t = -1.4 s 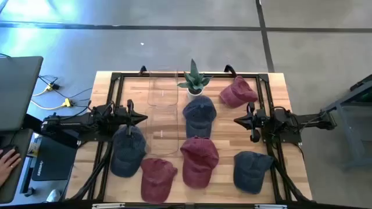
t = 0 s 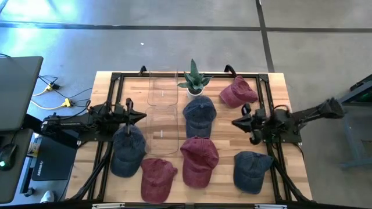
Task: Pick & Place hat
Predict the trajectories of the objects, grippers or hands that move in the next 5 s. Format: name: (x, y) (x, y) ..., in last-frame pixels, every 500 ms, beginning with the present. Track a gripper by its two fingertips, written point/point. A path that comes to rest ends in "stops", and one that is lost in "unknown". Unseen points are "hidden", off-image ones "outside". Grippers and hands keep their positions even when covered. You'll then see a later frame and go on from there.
maroon baseball cap: (199, 161) (199, 161) (199, 161) (199, 161) (200, 156) (205, 149) (210, 157) (209, 160) (208, 163) stops
robot's left gripper: (147, 116)/(147, 116) (147, 111)/(147, 111) (147, 111)/(147, 111) (147, 110)/(147, 110) (147, 109)/(147, 109) (151, 114)/(151, 114) (184, 132)/(184, 132) (204, 148)/(202, 152) (205, 161)/(197, 170) (204, 164)/(200, 168) (201, 166)/(200, 166)
robot's right gripper: (231, 124)/(231, 123) (210, 154)/(209, 146) (205, 161)/(202, 151) (207, 152)/(203, 144) (207, 144)/(207, 144) (209, 150)/(209, 150) (213, 157)/(213, 156) (214, 162)/(214, 161) (212, 160)/(212, 160) (214, 163)/(214, 162) (220, 167)/(216, 160)

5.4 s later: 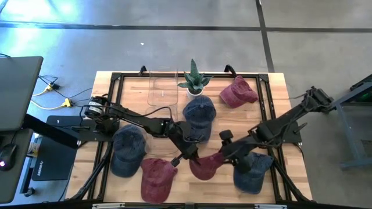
maroon baseball cap: (207, 165) (205, 168) (205, 172) (206, 177) (206, 177) (206, 176) (206, 175) (203, 162) (190, 132) (178, 122) (167, 127)
robot's left gripper: (201, 166)/(201, 166) (197, 168)/(197, 168) (193, 174)/(193, 174) (198, 170)/(193, 176) (194, 177)/(186, 182) (195, 178)/(191, 181) (196, 175)/(194, 177) (191, 167)/(191, 167) (180, 139)/(180, 139) (168, 126)/(168, 126) (155, 125)/(155, 125)
robot's right gripper: (223, 164)/(219, 155) (223, 180)/(217, 172) (222, 183)/(219, 181) (218, 179)/(218, 179) (220, 179)/(220, 179) (223, 180)/(222, 179) (220, 177)/(220, 177) (214, 161)/(214, 161) (196, 126)/(196, 126) (181, 121)/(181, 121) (171, 128)/(171, 127)

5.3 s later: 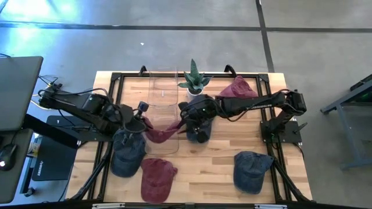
maroon baseball cap: (161, 132) (161, 137) (162, 142) (162, 148) (163, 152) (162, 153) stops
robot's left gripper: (153, 130)/(153, 130) (155, 135)/(155, 135) (156, 149)/(156, 149) (159, 162)/(155, 167) (154, 165)/(152, 168) (154, 164)/(152, 166) (148, 164)/(144, 170) (157, 134)/(155, 142) (176, 147)/(176, 150) (173, 152)/(173, 152) (161, 124)/(161, 124)
robot's right gripper: (179, 135)/(177, 131) (178, 147)/(172, 137) (179, 154)/(179, 153) (180, 154)/(180, 154) (181, 155)/(180, 153) (187, 164)/(181, 158) (189, 161)/(184, 155) (199, 157)/(197, 152) (211, 158)/(210, 153) (216, 160)/(214, 155) (213, 149)/(212, 144)

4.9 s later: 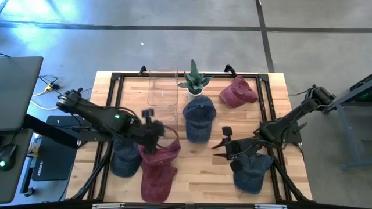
navy blue baseball cap: (199, 118) (199, 118) (199, 118) (199, 119) (198, 121) (198, 122) (198, 125) (198, 126) (197, 126) (198, 127) (204, 129)
robot's left gripper: (161, 131)/(161, 131) (165, 115)/(165, 115) (173, 106)/(173, 106) (182, 111)/(182, 111) (186, 115)/(186, 115) (187, 116)/(187, 117) (190, 120)/(190, 120) (194, 128)/(194, 129) (196, 128)/(196, 128) (197, 125)/(197, 125) (205, 122)/(204, 129)
robot's right gripper: (214, 154)/(212, 149) (213, 128)/(215, 119) (210, 115)/(212, 105) (208, 113)/(208, 111) (210, 114)/(210, 113) (207, 115)/(208, 107) (206, 115)/(206, 114) (211, 120)/(211, 118) (208, 120)/(208, 112) (207, 117)/(207, 116) (211, 126)/(211, 126)

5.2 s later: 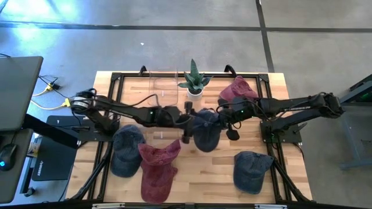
navy blue baseball cap: (206, 129) (206, 134) (206, 139) (206, 143) (205, 148) (207, 142) (208, 129) (208, 133) stops
robot's left gripper: (206, 116)/(205, 128) (205, 134)/(200, 143) (201, 142)/(201, 142) (201, 142)/(201, 142) (200, 144)/(200, 144) (207, 128)/(204, 135) (204, 130)/(202, 137) (199, 138)/(195, 144) (196, 144)/(196, 144) (199, 141)/(198, 142) (202, 138)/(201, 138)
robot's right gripper: (211, 125)/(211, 125) (212, 127)/(212, 127) (216, 136)/(215, 133) (219, 144)/(214, 134) (221, 155)/(221, 154) (214, 132)/(214, 131) (218, 131)/(218, 130) (221, 137)/(220, 137) (224, 142)/(223, 140) (224, 145)/(220, 137) (220, 143)/(219, 140)

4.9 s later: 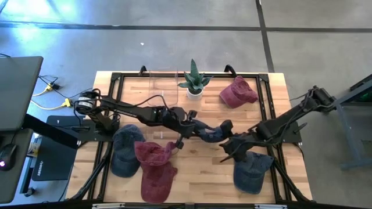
navy blue baseball cap: (210, 132) (210, 135) (209, 136) (210, 139) (209, 140) (209, 140) (209, 141) (209, 142) (198, 126) (185, 109) (163, 86)
robot's left gripper: (202, 136)/(201, 137) (202, 139)/(198, 146) (202, 141)/(197, 149) (201, 145)/(196, 152) (201, 144)/(200, 145) (202, 143)/(201, 145) (200, 144)/(197, 147) (194, 143)/(194, 144) (187, 130)/(187, 131) (166, 100)/(166, 100) (152, 77)/(152, 77)
robot's right gripper: (220, 145)/(217, 139) (220, 141)/(220, 141) (220, 142)/(220, 142) (223, 146)/(223, 146) (221, 152)/(219, 148) (219, 151)/(218, 147) (219, 149)/(219, 149) (216, 146)/(216, 146) (210, 128)/(210, 128) (185, 99)/(185, 99) (169, 73)/(169, 73)

